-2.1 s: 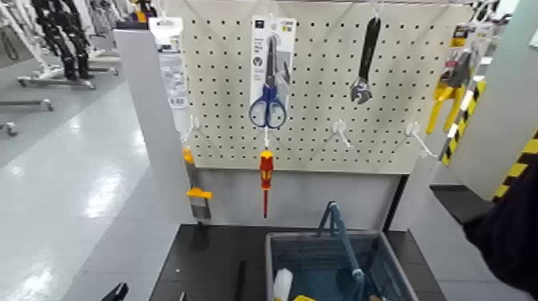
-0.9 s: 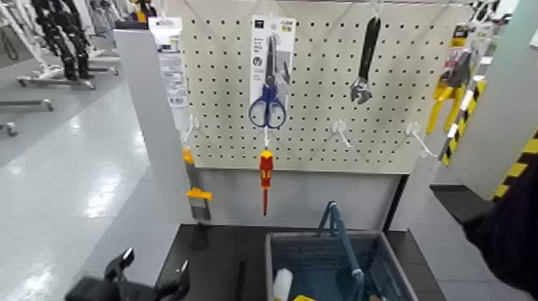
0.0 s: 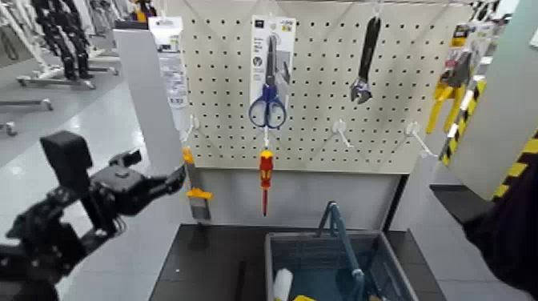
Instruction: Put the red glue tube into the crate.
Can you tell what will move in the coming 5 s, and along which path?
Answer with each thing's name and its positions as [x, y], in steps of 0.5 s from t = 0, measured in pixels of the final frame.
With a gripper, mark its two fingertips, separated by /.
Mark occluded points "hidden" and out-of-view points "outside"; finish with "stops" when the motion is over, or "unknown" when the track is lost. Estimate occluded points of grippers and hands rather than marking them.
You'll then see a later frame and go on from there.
glue tube in white packaging: [174, 74] [174, 74] [174, 74] [174, 74] [174, 74] [175, 74] [177, 66] [179, 58] [208, 50] [252, 78] [290, 124]
robot's left gripper: [140, 156]/[184, 170] [140, 115]/[179, 129] [143, 87]/[177, 102] [151, 76]/[178, 92] [164, 79]/[185, 92] [185, 77]/[193, 84] [189, 76]/[191, 78] [190, 61]/[192, 63] [215, 47]/[218, 48] [264, 80]/[266, 81] [302, 132]/[304, 133]

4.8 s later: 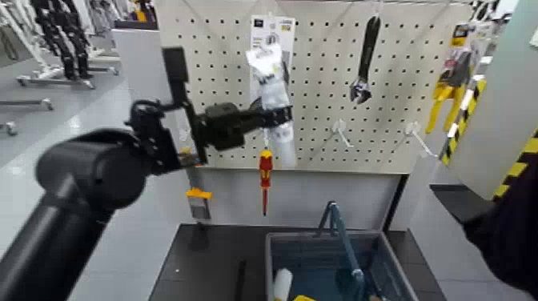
glue tube in white packaging: [276, 106] [310, 151] [319, 193] [313, 221] [301, 243] [296, 254] [290, 266] [286, 275] stops
robot's left gripper: [288, 112]/[290, 113] [321, 155]/[323, 157] [329, 196]/[330, 197] [321, 224]/[322, 225] [308, 245]/[309, 247] [304, 252]/[306, 255] [293, 243]/[307, 258] [286, 235]/[305, 258] [271, 206]/[298, 236] [212, 204]/[252, 229] [163, 248]/[217, 265]

